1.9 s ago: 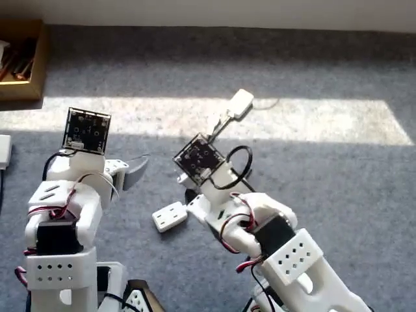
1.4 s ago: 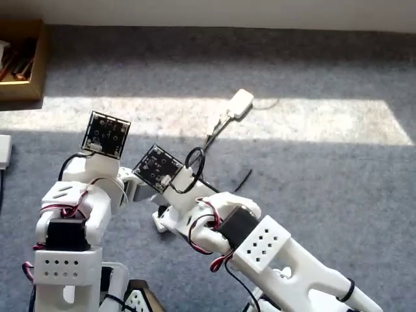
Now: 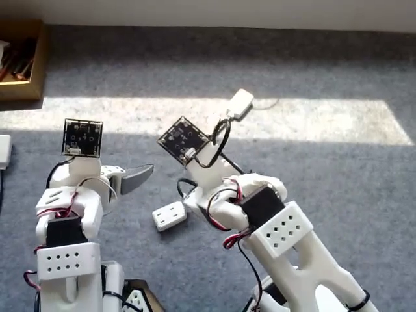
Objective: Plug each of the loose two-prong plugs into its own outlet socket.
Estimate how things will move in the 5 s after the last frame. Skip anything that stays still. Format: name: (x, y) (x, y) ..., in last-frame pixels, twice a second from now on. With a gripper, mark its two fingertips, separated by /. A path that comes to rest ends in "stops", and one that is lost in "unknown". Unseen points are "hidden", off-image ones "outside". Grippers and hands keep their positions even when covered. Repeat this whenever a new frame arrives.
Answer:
white outlet socket with black cord: (171, 216) (171, 216) (171, 216) (170, 214) (167, 203) (164, 191) (162, 183) stops
left gripper: (87, 175)/(154, 165) (80, 178)/(146, 164) (85, 181)/(149, 174) (96, 185)/(158, 191) (113, 182)/(155, 192) (130, 179)/(152, 193) (141, 180)/(151, 200) (147, 202)/(163, 233) (168, 221)/(176, 252) (173, 224)/(179, 245) (175, 225)/(181, 242)
right gripper: (203, 178)/(185, 192) (242, 203)/(224, 215) (210, 221)/(191, 229) (217, 227)/(200, 238) (231, 226)/(212, 234) (244, 226)/(224, 230) (256, 225)/(235, 227) (273, 219)/(252, 218) (301, 214)/(281, 208) (311, 218)/(294, 211) (310, 218)/(293, 210)

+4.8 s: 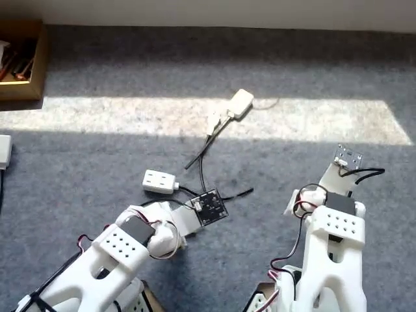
white two-prong plug with black cord: (181, 230) hidden (181, 230) (181, 230) hidden hidden (222, 227) (226, 227) stops
left gripper: (174, 226)/(179, 243) (177, 224)/(182, 241) (174, 220)/(186, 242) (178, 223)/(184, 237) (207, 218)/(211, 230) (230, 214)/(238, 236) (212, 209)/(228, 236) (158, 190)/(182, 199) (104, 172)/(137, 162) (107, 173)/(140, 164) (109, 174)/(141, 165)
right gripper: (311, 218)/(294, 211) (309, 218)/(292, 210) (309, 218)/(292, 210) (309, 218)/(292, 210) (312, 219)/(296, 210) (315, 220)/(299, 211) (303, 221)/(286, 211) (271, 225)/(255, 213) (239, 229)/(223, 215) stops

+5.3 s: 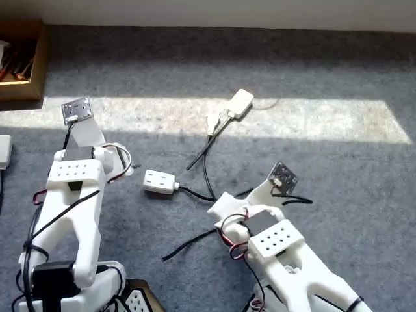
white two-prong plug with black cord: (229, 226) (232, 223) (233, 222) (233, 222) (234, 222) (239, 217) (246, 217) (241, 237) (220, 242) (202, 234) (200, 235)
left gripper: (109, 174)/(141, 166) (109, 174)/(141, 166) (109, 174)/(141, 166) (110, 176)/(142, 167) (110, 177)/(143, 168) (110, 177)/(143, 168) (113, 178)/(145, 170) (117, 180)/(150, 174) (108, 179)/(141, 171) (93, 178)/(127, 169) (93, 180)/(126, 172)
right gripper: (238, 230)/(222, 214) (243, 228)/(230, 214) (242, 227)/(230, 213) (240, 227)/(229, 214) (240, 227)/(231, 215) (245, 219)/(236, 213) (250, 215)/(240, 217) (243, 231)/(236, 241) (222, 237)/(219, 248) (206, 228)/(204, 239) (205, 229)/(202, 241)

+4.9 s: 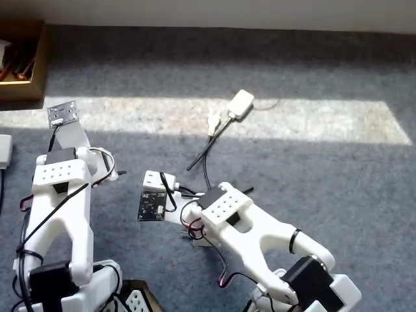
white two-prong plug with black cord: (200, 235) (201, 235) (200, 200) (187, 166) (175, 165) (174, 164) (187, 161) (184, 162) (168, 154) (166, 164) (159, 170)
left gripper: (93, 180)/(126, 172) (93, 180)/(126, 172) (81, 166)/(122, 159) (87, 135)/(158, 139) (101, 131)/(169, 143) (110, 146)/(171, 155) (79, 147)/(138, 146) (67, 169)/(118, 152) (54, 185)/(96, 161) (51, 191)/(90, 164) (51, 191)/(90, 164)
right gripper: (205, 229)/(202, 241) (205, 229)/(203, 240) (208, 196)/(200, 205) (194, 164)/(186, 173) (182, 163)/(174, 174) (181, 161)/(172, 170) (194, 158)/(185, 167) (190, 159)/(180, 164) (175, 153)/(163, 154) (173, 165)/(161, 161) (165, 171)/(154, 167)

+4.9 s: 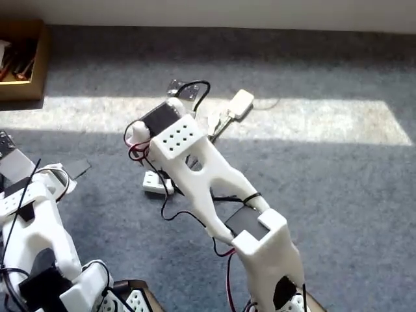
white outlet socket with black cord: (162, 183) (162, 183) (162, 183) (162, 183) (162, 183) (162, 183) (161, 185) (163, 184) (168, 173) (170, 168) (170, 168)
white two-prong plug with black cord: (159, 170) (160, 168) (162, 166) (162, 166) (158, 175) (158, 175) (151, 181) (157, 174) hidden (176, 161) (174, 158)
left gripper: (51, 191)/(90, 164) (51, 191)/(90, 164) (51, 191)/(90, 164) (51, 191)/(90, 164) (51, 191)/(90, 164) (51, 191)/(90, 164) (51, 191)/(90, 164) (51, 191)/(90, 164) (57, 189)/(99, 163) (61, 191)/(103, 165) (97, 190)/(145, 184)
right gripper: (165, 172)/(154, 167) (167, 170)/(156, 165) (168, 168)/(157, 163) (168, 168)/(157, 163) (164, 177)/(153, 172) (164, 177)/(153, 172) (158, 182)/(147, 177) (163, 175)/(152, 170) (189, 156)/(178, 157) (189, 154)/(177, 157) (180, 156)/(168, 158)

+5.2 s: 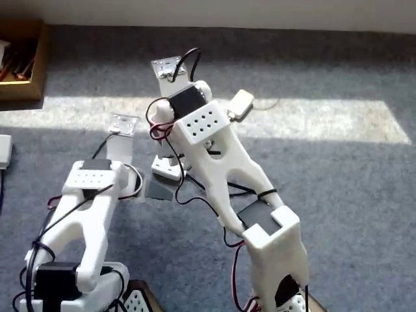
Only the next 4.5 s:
white two-prong plug with black cord: (172, 156) (173, 169) (174, 159) (166, 145) (155, 153) (157, 154) (159, 155) (161, 156) stops
left gripper: (121, 189)/(173, 196) (108, 183)/(160, 181) (38, 198)/(86, 167) (36, 204)/(82, 171) stops
right gripper: (179, 154)/(167, 157) (179, 166)/(168, 170) (181, 157)/(169, 159) (173, 144)/(161, 144) (162, 152)/(150, 152) (164, 154)/(152, 153) (166, 156)/(154, 153) (167, 157)/(156, 153) stops

